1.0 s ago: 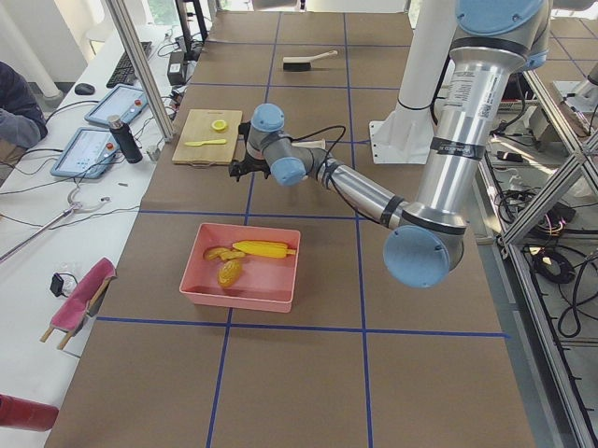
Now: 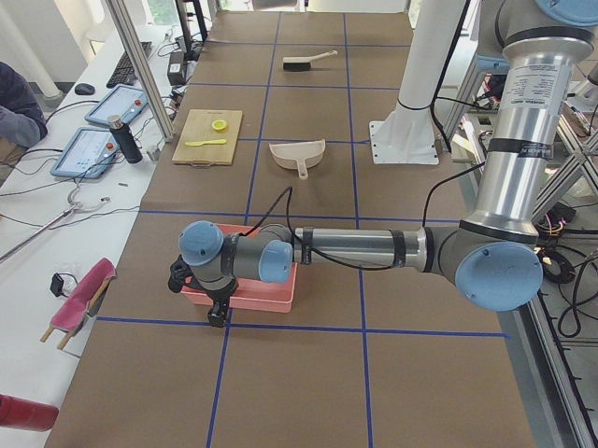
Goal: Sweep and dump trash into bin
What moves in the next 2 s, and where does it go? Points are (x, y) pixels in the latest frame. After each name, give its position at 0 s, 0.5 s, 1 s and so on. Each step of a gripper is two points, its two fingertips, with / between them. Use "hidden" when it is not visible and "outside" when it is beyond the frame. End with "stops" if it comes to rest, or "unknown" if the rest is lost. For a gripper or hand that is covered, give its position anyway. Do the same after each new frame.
robot's left gripper: (224, 318)/(236, 286) (230, 323)/(232, 290) stops

